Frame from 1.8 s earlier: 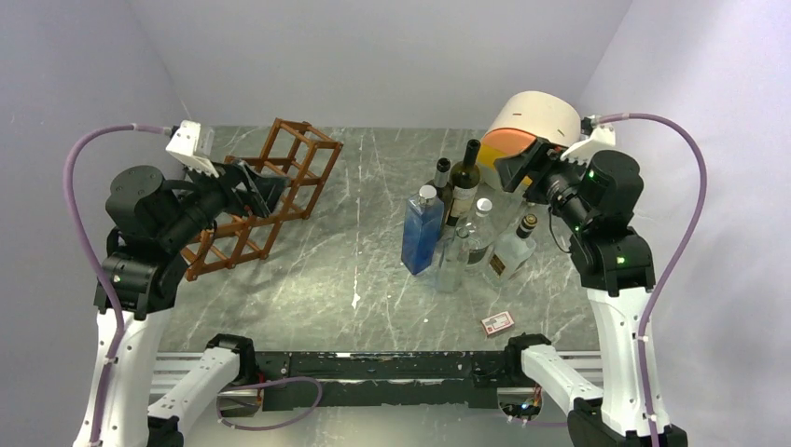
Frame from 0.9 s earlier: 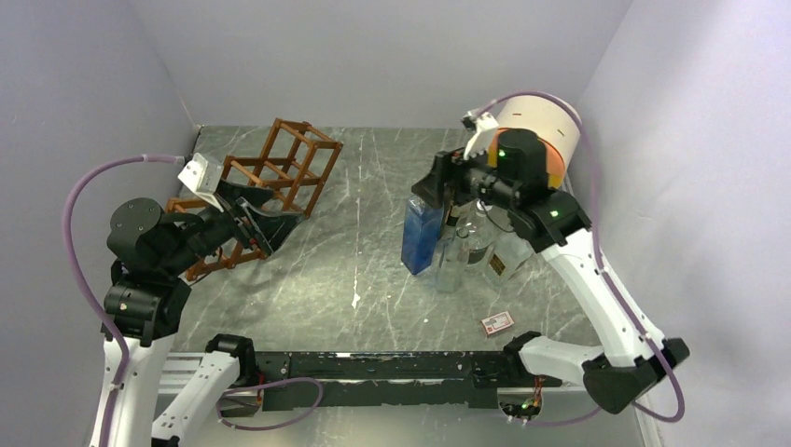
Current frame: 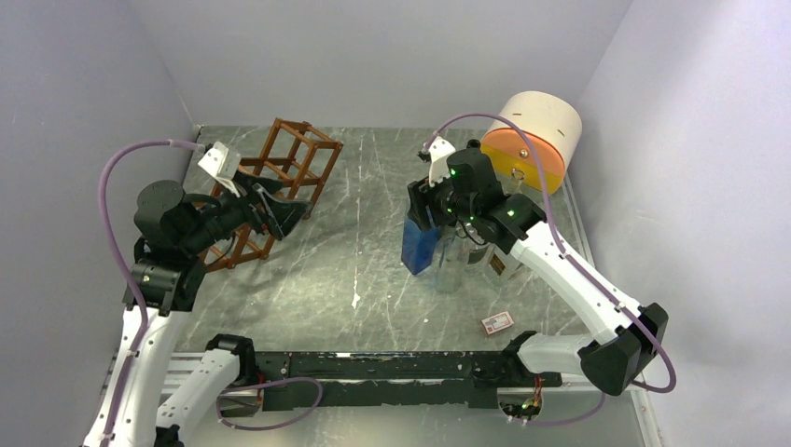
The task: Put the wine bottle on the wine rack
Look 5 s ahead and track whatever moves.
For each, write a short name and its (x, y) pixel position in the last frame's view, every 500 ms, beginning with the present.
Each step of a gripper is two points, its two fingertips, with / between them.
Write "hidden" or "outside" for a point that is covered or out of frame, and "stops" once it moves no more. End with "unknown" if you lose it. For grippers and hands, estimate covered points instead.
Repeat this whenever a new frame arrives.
blue square glass bottle: (421, 232) (409, 235) (378, 221) (369, 214) (369, 205) (370, 197) (367, 186) (364, 180) (362, 177) (367, 178) (377, 181)
robot's left gripper: (283, 183)/(310, 201) (305, 186)/(328, 208) (341, 203)/(361, 233) (347, 205)/(363, 238) (358, 214)/(366, 235) (362, 186)/(367, 212) (369, 170)/(367, 192) (374, 164)/(371, 185) (374, 164)/(371, 185) (373, 155)/(372, 191) (353, 156)/(367, 198)
robot's right gripper: (410, 214)/(431, 201) (403, 209)/(424, 198) (388, 191)/(409, 188) (384, 184)/(403, 185) (381, 190)/(398, 192) (399, 177)/(430, 168) (399, 182)/(431, 161) (387, 202)/(416, 181) (387, 209)/(405, 195) (390, 209)/(409, 198) (401, 205)/(422, 196)

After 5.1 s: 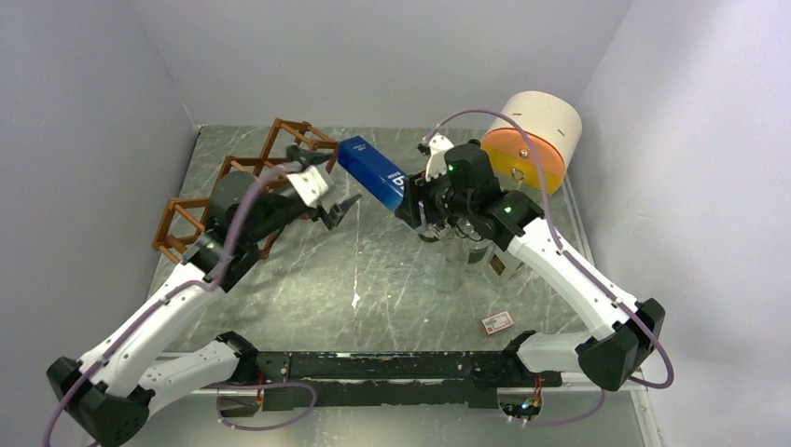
blue square glass bottle: (381, 182) (363, 209) (352, 223) (341, 222) (333, 220) (324, 217) (313, 211) (303, 205) (301, 206) (297, 205) (293, 204)
robot's left gripper: (336, 156)/(361, 194) (296, 161)/(332, 171) (303, 159)/(341, 163) (259, 156)/(292, 143) (243, 174)/(276, 159) (243, 182)/(276, 168) (245, 184)/(278, 171) (248, 187)/(281, 174) stops
robot's right gripper: (398, 211)/(418, 201) (387, 235)/(405, 223) (373, 249)/(389, 237) (360, 245)/(376, 233) (351, 244)/(366, 234) (343, 240)/(359, 232) (322, 228)/(337, 224) (313, 225)/(329, 222) (314, 230)/(332, 225) (311, 232)/(329, 224) (304, 230)/(321, 221)

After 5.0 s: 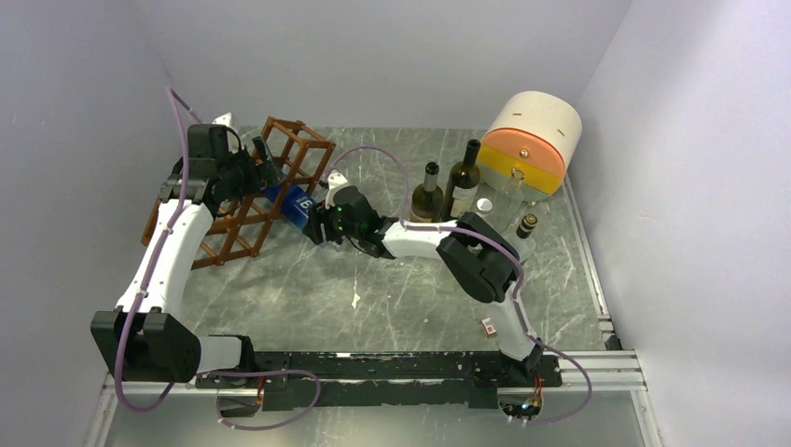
blue square glass bottle: (293, 204) (289, 204) (281, 197) (277, 194) (277, 194) (279, 194) (284, 190) (300, 176) stops
brown wooden wine rack: (242, 194) (242, 194) (242, 194) (242, 194) (246, 194) (248, 194) (254, 189) (263, 174) stops
robot's left gripper: (250, 188)/(283, 176) (251, 188)/(284, 176) (251, 188)/(283, 176) (232, 182)/(267, 168) (186, 199)/(221, 174) (174, 225)/(200, 203) (192, 224)/(203, 215) (220, 199)/(227, 191) (198, 195)/(223, 175) (229, 162)/(256, 156) (279, 171)/(305, 180)
robot's right gripper: (305, 230)/(322, 221) (299, 228)/(317, 222) (292, 220)/(310, 213) (282, 205)/(309, 194) (289, 180)/(317, 168) (310, 199)/(335, 186) (322, 187)/(349, 175) (349, 180)/(379, 171) (387, 154)/(425, 150) (423, 153)/(458, 154) (420, 169)/(438, 167)

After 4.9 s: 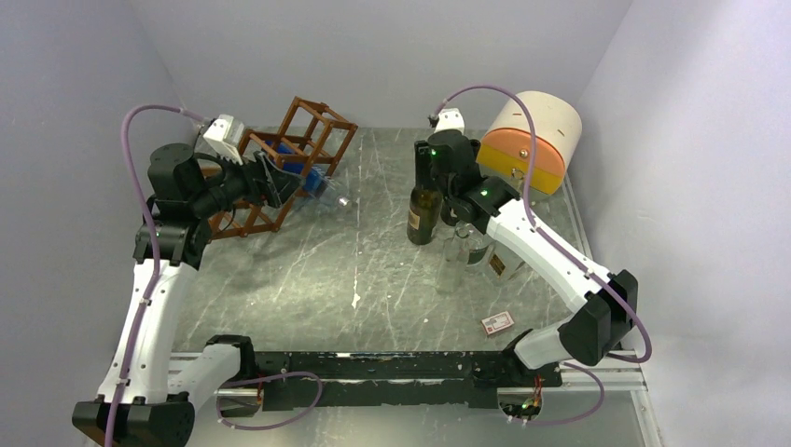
olive green wine bottle: (424, 209) (422, 209) (403, 214) (389, 226) (376, 237) (367, 235) (353, 193) (348, 173) (353, 163) (352, 160) (354, 152)
robot's left gripper: (278, 171)/(304, 179) (293, 176)/(315, 186) (343, 199)/(359, 219) (374, 219)/(387, 247) (376, 227)/(386, 258) (373, 227)/(381, 257) (352, 178)/(363, 213) (351, 150)/(349, 180) (361, 140)/(356, 166) stops
robot's right gripper: (420, 169)/(439, 166) (418, 171)/(429, 168) (407, 173)/(418, 169) (395, 182)/(404, 177) (382, 192)/(390, 185) (379, 196)/(389, 181) (391, 174)/(412, 150) (394, 188)/(417, 166) (387, 201)/(406, 185) (387, 201)/(397, 192) (387, 203)/(394, 196)

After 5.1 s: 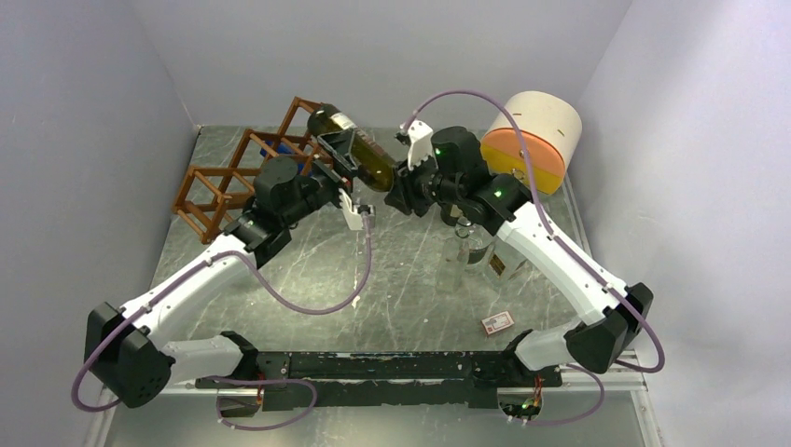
olive green wine bottle: (355, 149) (379, 141) (367, 180) (326, 245) (313, 243) (296, 237) (293, 235) (281, 227) (266, 216) (258, 208) (256, 205)
robot's left gripper: (356, 133)/(355, 164) (334, 131)/(349, 169) (281, 110)/(327, 130) (278, 127)/(322, 137) (264, 131)/(308, 138) (253, 137)/(299, 145) (254, 141)/(299, 149) (258, 143)/(303, 153) stops
robot's right gripper: (389, 198)/(397, 192) (401, 192)/(411, 188) (395, 225)/(404, 220) (368, 277)/(373, 269) (346, 276)/(354, 270) (325, 273)/(333, 267) (320, 272)/(328, 267) (300, 261)/(308, 257) (282, 249)/(290, 245) (273, 237)/(284, 231) (267, 231)/(284, 223)

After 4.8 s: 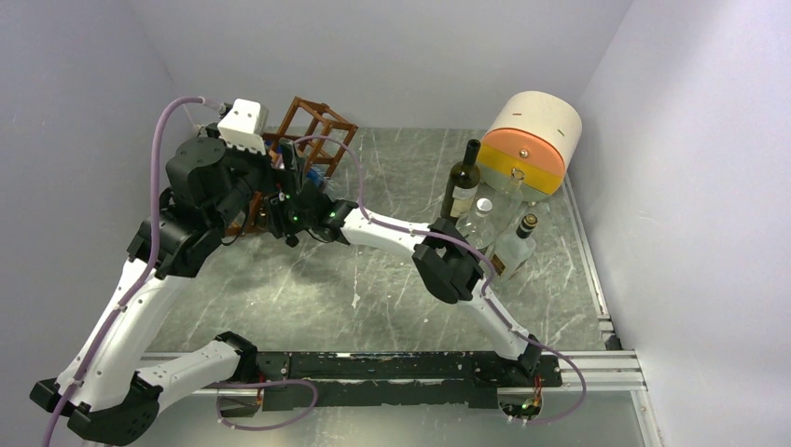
clear empty glass bottle: hidden (452, 259) (452, 259) (452, 259) (452, 259) (450, 258) (436, 252) (404, 244) (377, 241) (371, 238) (370, 231)
robot's left gripper: (260, 147)/(304, 157) (253, 147)/(298, 157) (243, 155)/(288, 168) (277, 186)/(311, 205) (295, 179)/(328, 197) (311, 171)/(342, 188) (323, 186)/(351, 206) (351, 213)/(370, 241) (369, 232)/(382, 263) (372, 230)/(382, 258) (375, 227)/(383, 249)
robot's right gripper: (267, 229)/(281, 222) (273, 223)/(294, 215) (320, 181)/(346, 175) (415, 187)/(447, 187) (444, 223)/(480, 223) (453, 229)/(468, 228) (444, 224)/(457, 222) (400, 202)/(413, 198) (380, 198)/(392, 193) (376, 197)/(388, 192) (380, 191)/(393, 186)

